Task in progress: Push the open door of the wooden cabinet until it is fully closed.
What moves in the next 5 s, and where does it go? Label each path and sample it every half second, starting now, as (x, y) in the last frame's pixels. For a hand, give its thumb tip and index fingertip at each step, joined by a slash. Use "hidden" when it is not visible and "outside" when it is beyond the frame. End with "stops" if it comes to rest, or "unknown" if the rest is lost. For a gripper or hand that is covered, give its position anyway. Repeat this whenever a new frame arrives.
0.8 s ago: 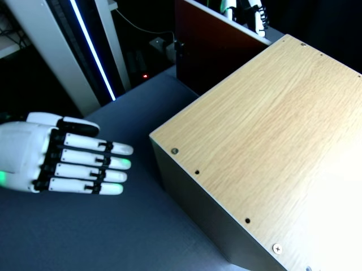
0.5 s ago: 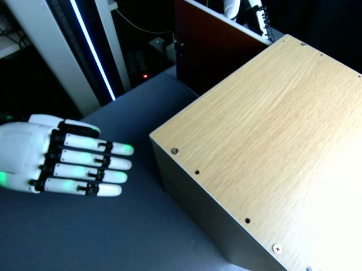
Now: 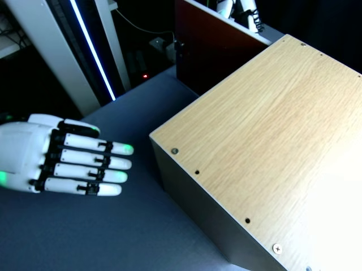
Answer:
reddish-brown cabinet door: (218, 61) (218, 61) (215, 63) (206, 71) (198, 80) (197, 85) (195, 90) hidden hidden hidden hidden
right robot hand: (222, 20)/(254, 34) (218, 24)/(244, 34) (214, 24)/(240, 35) (207, 33)/(235, 43) (201, 42)/(231, 51) (199, 46)/(228, 56) (196, 50)/(225, 61) (197, 53)/(227, 66) (198, 55)/(230, 71) (206, 39)/(239, 56) (216, 18)/(250, 35)

